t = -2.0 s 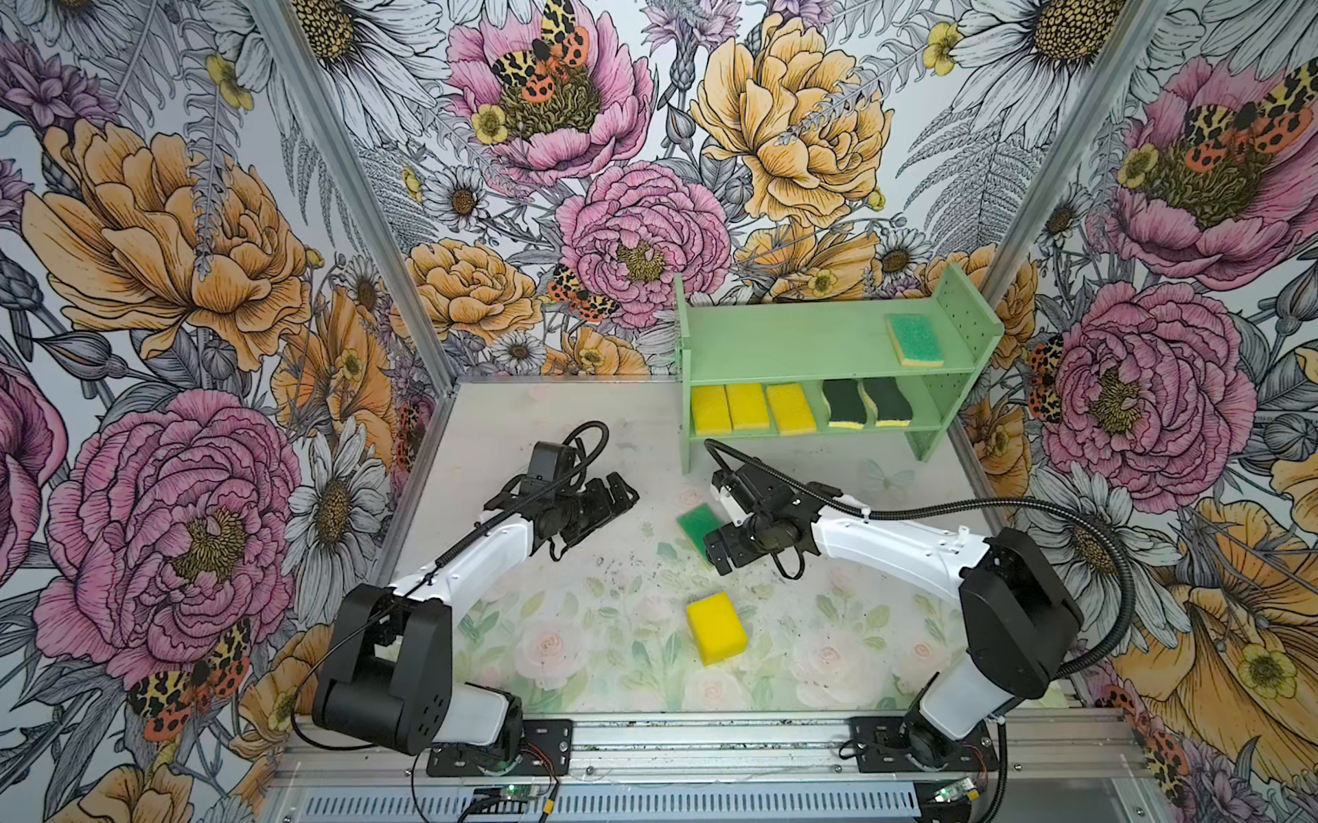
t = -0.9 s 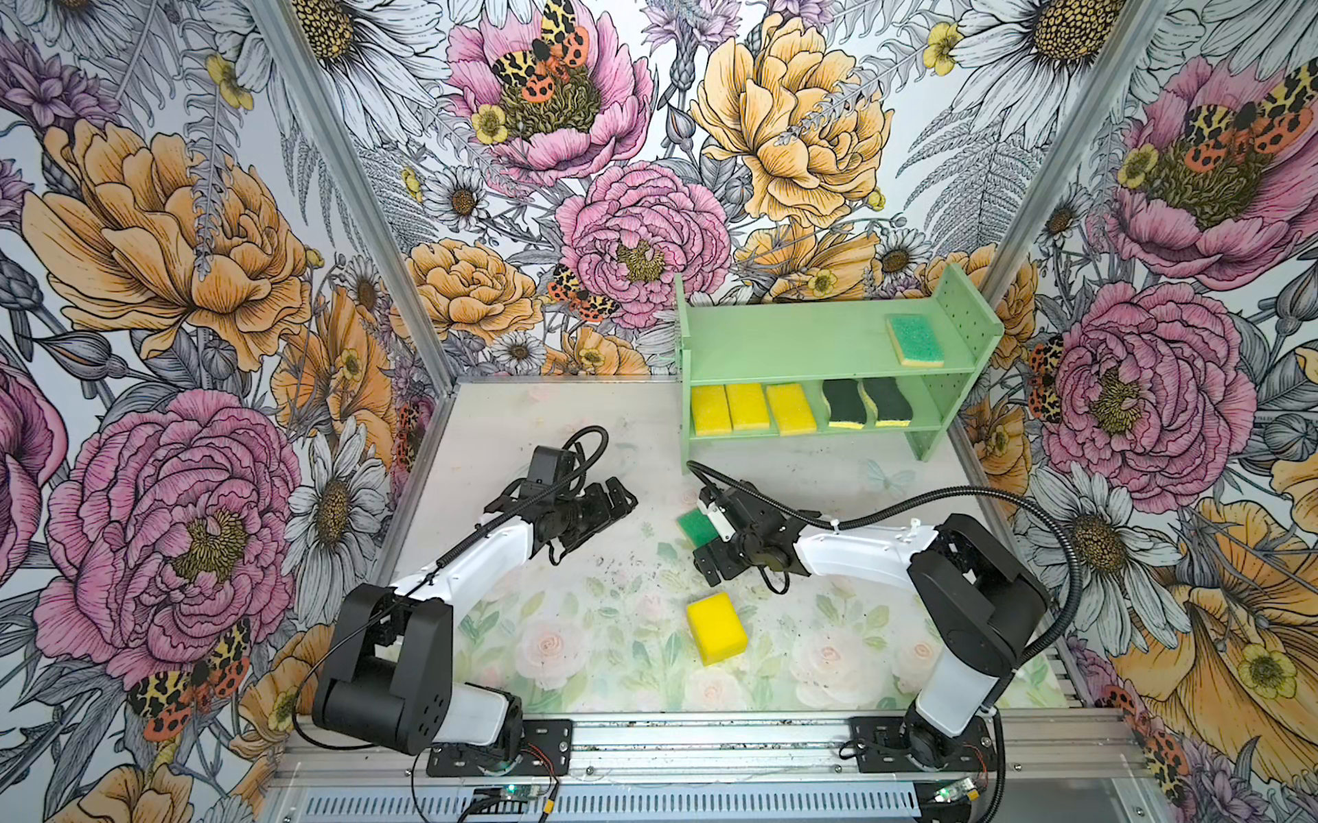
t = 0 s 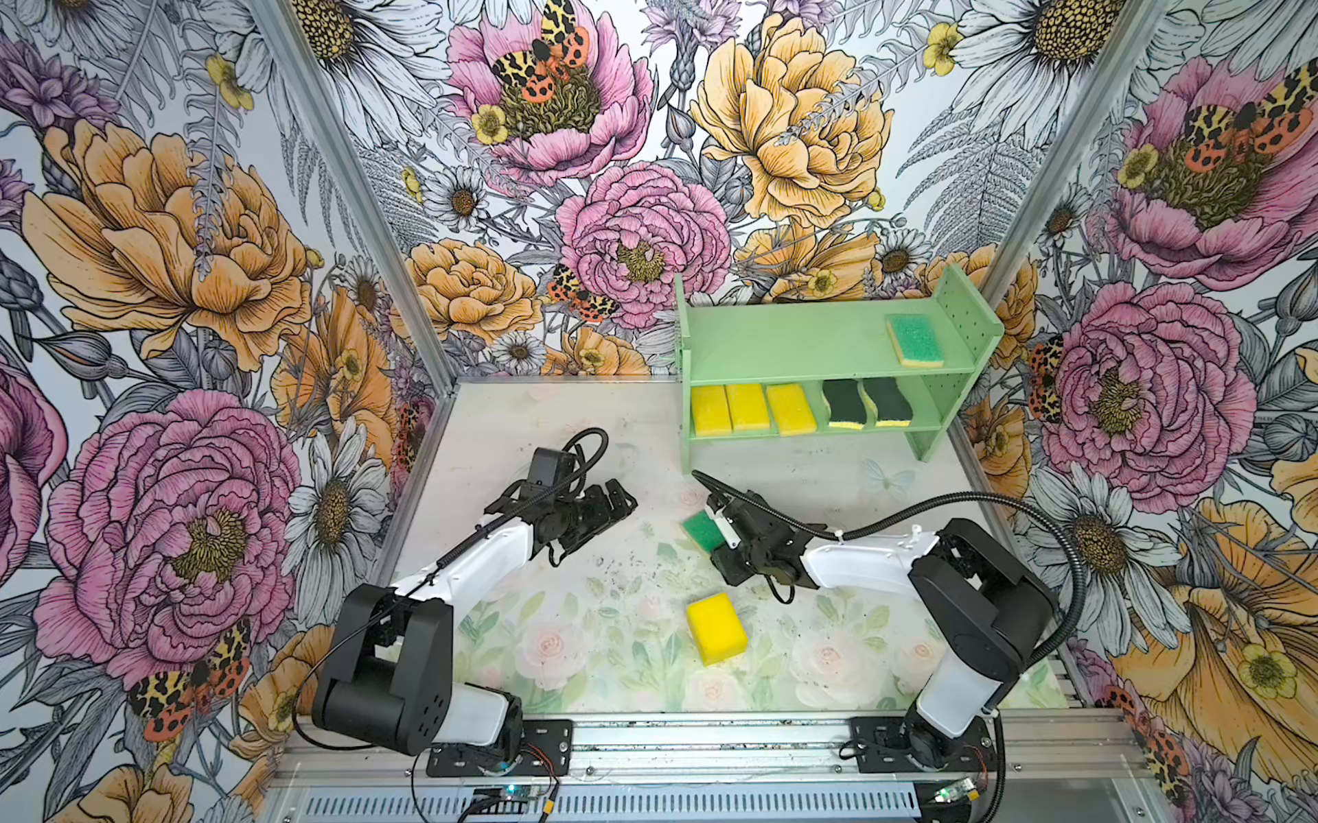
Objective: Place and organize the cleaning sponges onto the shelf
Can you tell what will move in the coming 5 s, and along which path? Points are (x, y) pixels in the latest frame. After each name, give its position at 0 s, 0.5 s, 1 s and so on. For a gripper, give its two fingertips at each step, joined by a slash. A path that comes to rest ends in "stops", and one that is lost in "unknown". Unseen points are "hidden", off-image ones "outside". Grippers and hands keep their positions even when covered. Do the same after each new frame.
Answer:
green sponge: (706, 531) (726, 501) (757, 441) (825, 331) (856, 307) (861, 324) stops
robot's right gripper: (713, 560)/(734, 547) (731, 539)/(747, 529) (761, 478)/(778, 470) (832, 372)/(849, 367) (859, 326)/(874, 326) (856, 347)/(872, 348) (859, 348)/(875, 349) stops

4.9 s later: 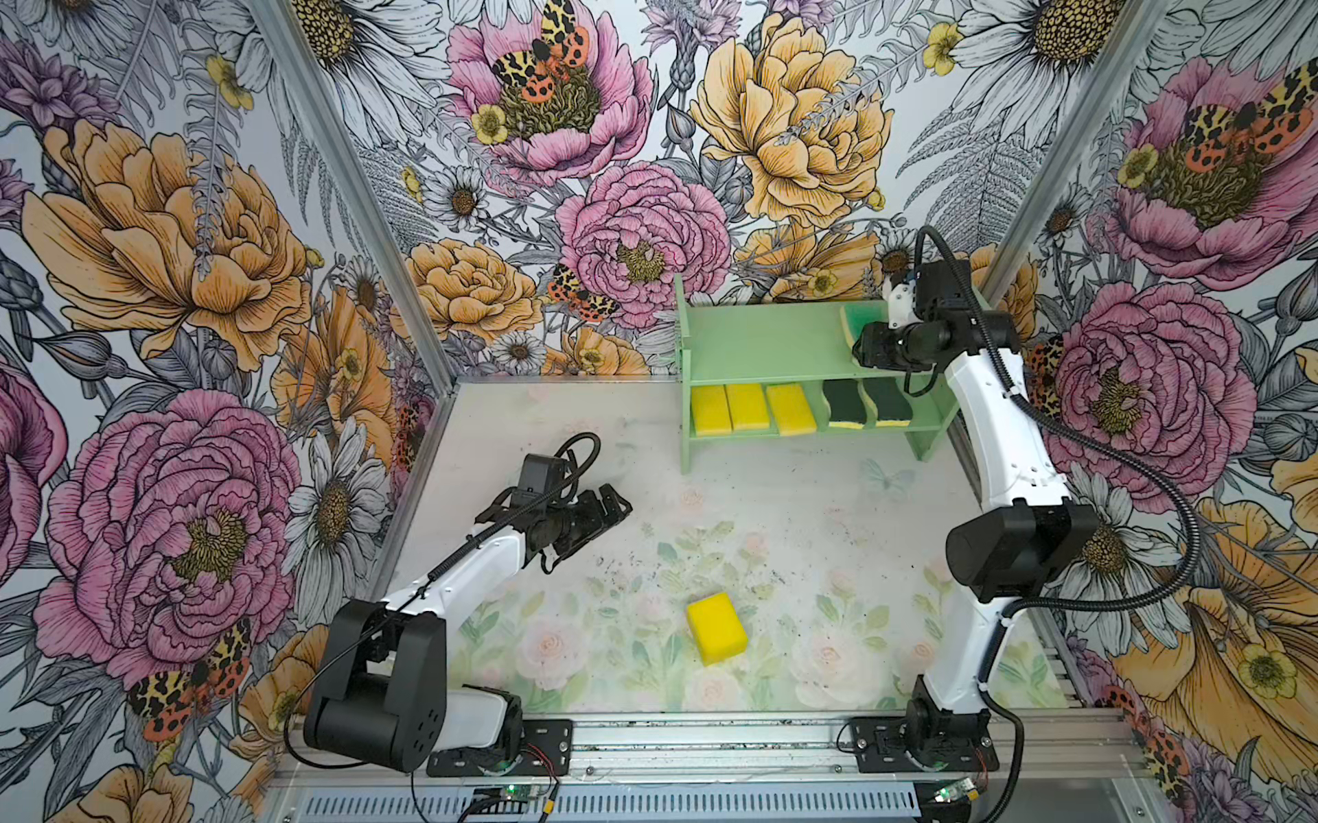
robot's right gripper: (855, 350)/(883, 353) (855, 350)/(885, 352) (853, 351)/(886, 353) (852, 351)/(888, 353) (850, 351)/(889, 353) (851, 347)/(901, 350) (880, 375)/(943, 379) (815, 479)/(873, 476) (734, 599)/(781, 570) (710, 631)/(755, 598) (695, 646)/(742, 618)

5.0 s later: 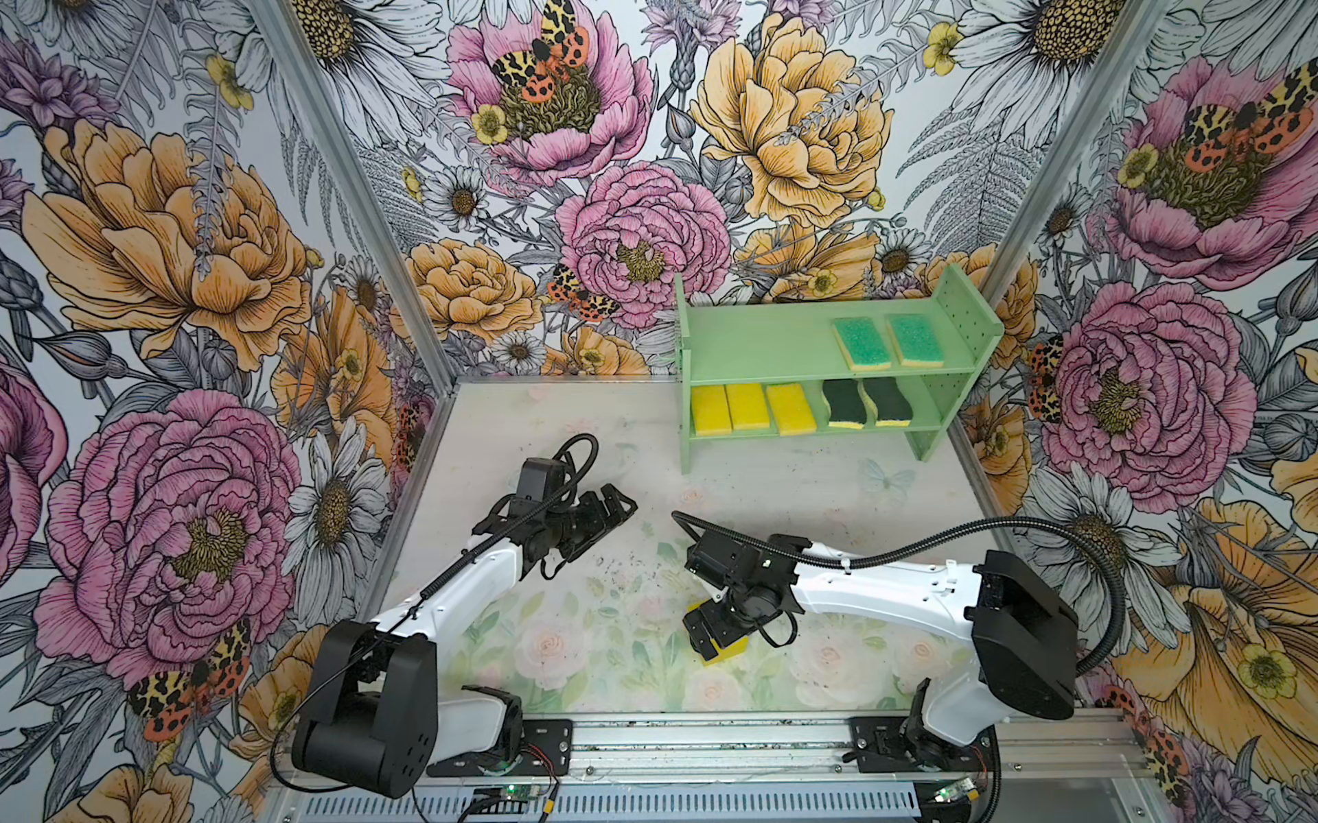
yellow sponge: (717, 625) (717, 625) (720, 618) (730, 567) (735, 519) (735, 515) (735, 516) (735, 516) (737, 516) (738, 515) (748, 492)
yellow sponge: (717, 632) (717, 632) (720, 624) (730, 573) (735, 524) stops
robot's right gripper: (695, 645)/(742, 617) (695, 650)/(741, 622) (704, 638)/(741, 615) (718, 585)/(750, 569) (718, 524)/(749, 512) (717, 530)/(749, 517) (715, 527)/(754, 510) (720, 524)/(760, 507) (725, 527)/(762, 511) (732, 519)/(760, 507) (736, 497)/(763, 485)

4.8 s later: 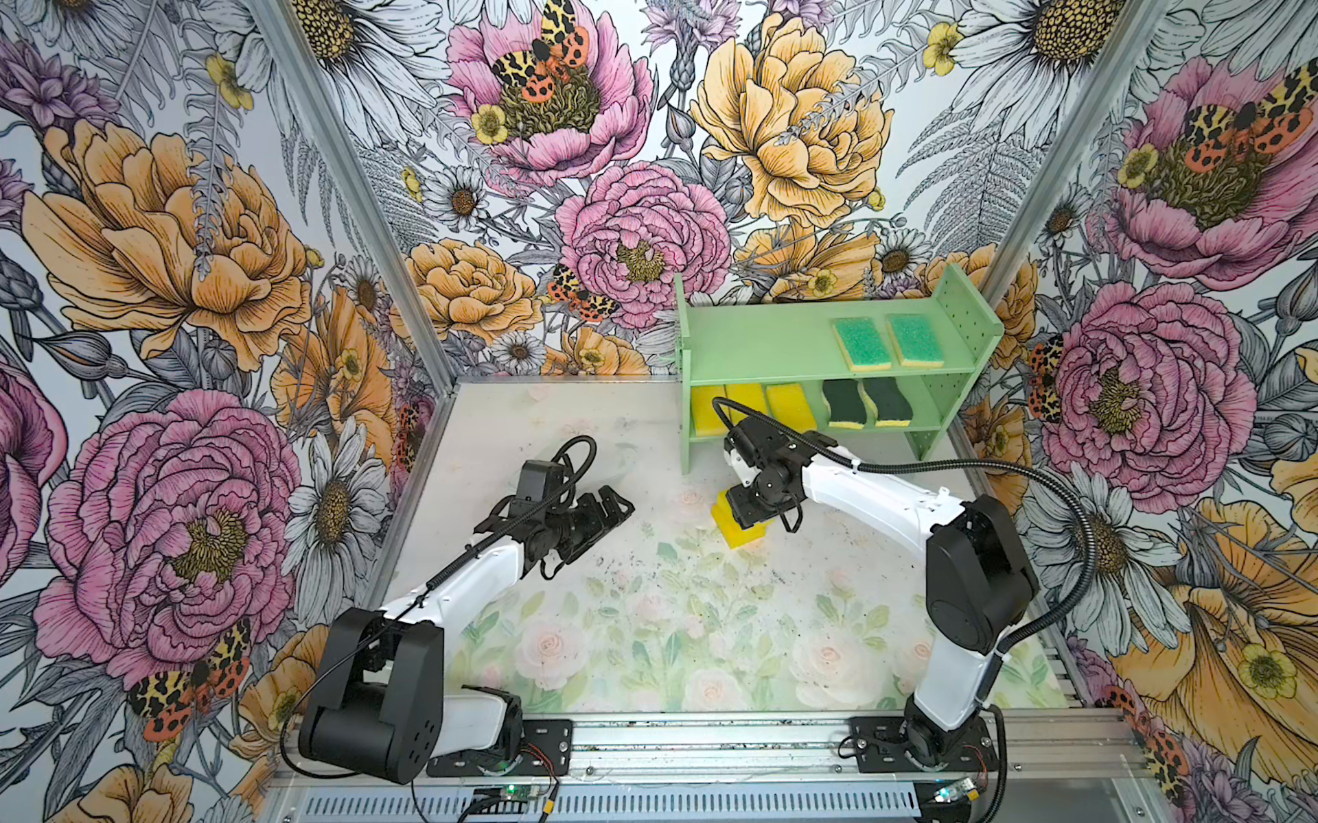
yellow sponge: (739, 514) (767, 448) (794, 382) (815, 330) (811, 337) (807, 342) stops
robot's right gripper: (736, 517)/(763, 505) (743, 447)/(772, 434) (781, 349)/(814, 341) (808, 335)/(839, 334) (798, 344)/(828, 344) (794, 347)/(826, 347) (790, 349)/(829, 348) (787, 344)/(832, 344) (793, 341)/(840, 341) (776, 371)/(820, 370) (760, 378)/(801, 376)

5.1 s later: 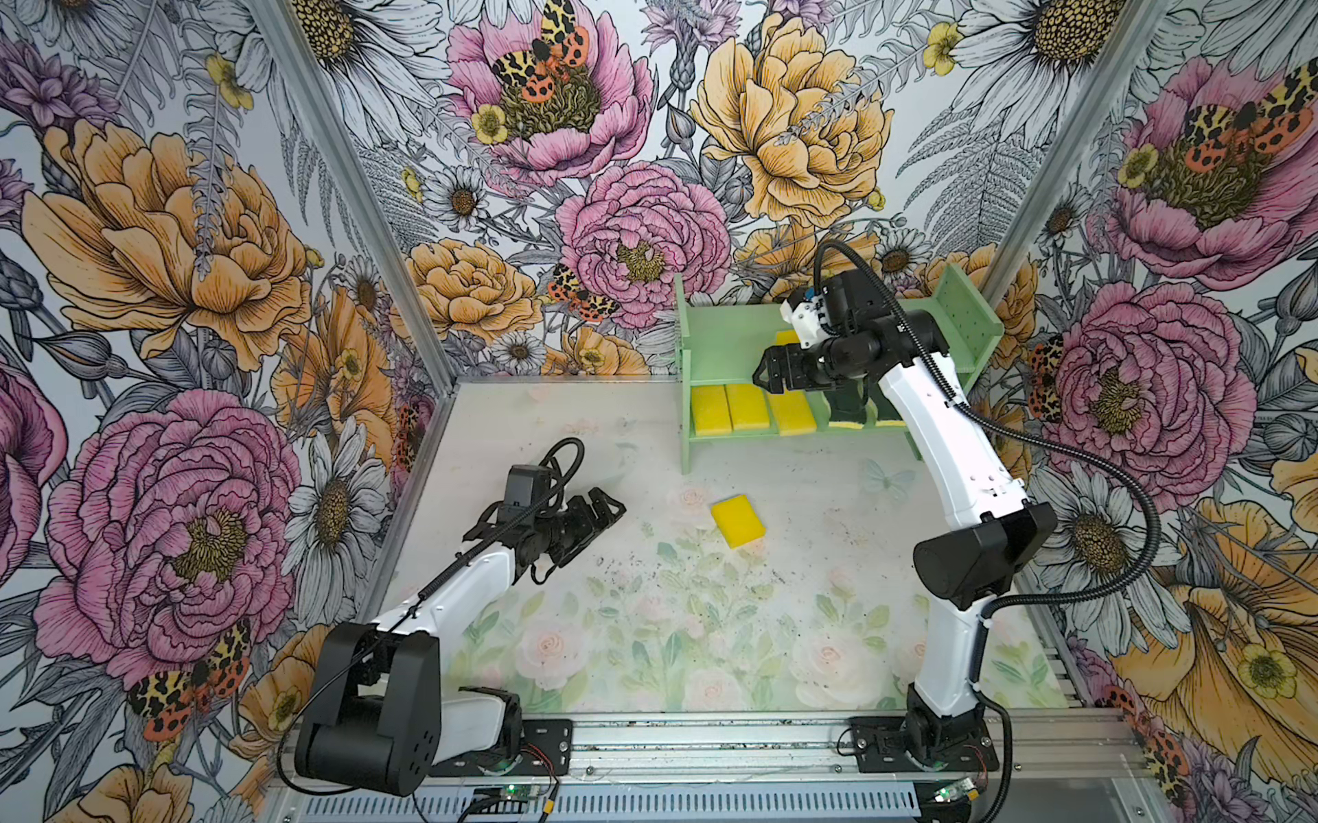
robot's right gripper: (757, 379)/(798, 376) (759, 368)/(799, 365) (757, 386)/(797, 380) (753, 488)/(795, 471) (737, 540)/(776, 521) (727, 539)/(766, 519) (728, 543)/(767, 523) (724, 539)/(763, 520) (726, 541)/(764, 524) (727, 534)/(760, 521) (734, 534)/(756, 525)

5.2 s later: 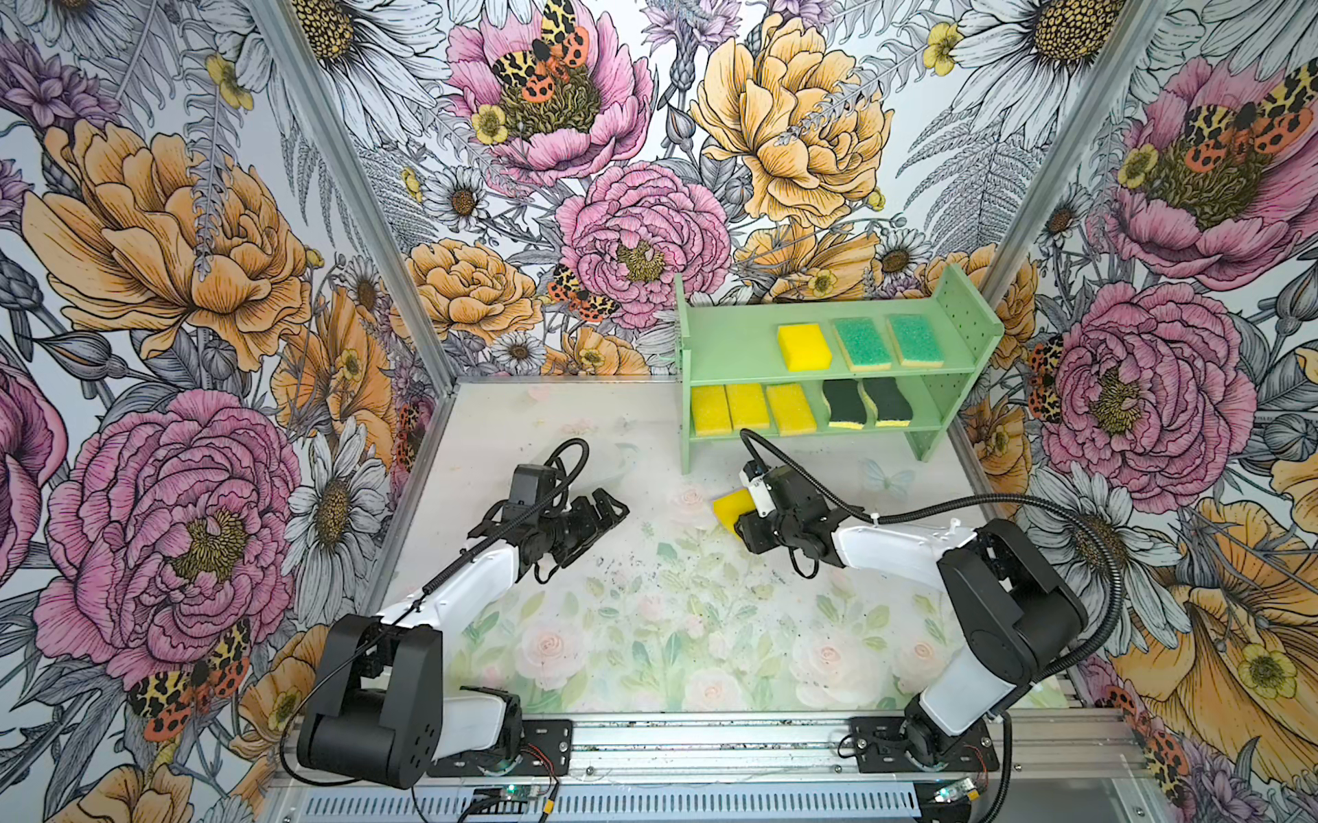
yellow sponge: (739, 512) (739, 467) (750, 422) (772, 356) (764, 344) (756, 344) (755, 347) (749, 351) stops
robot's right gripper: (736, 528)/(756, 520) (732, 486)/(753, 478) (751, 439)/(774, 432) (768, 370)/(793, 366) (757, 354)/(783, 353) (748, 350)/(773, 353) (743, 351)/(768, 354) (734, 357)/(759, 360) stops

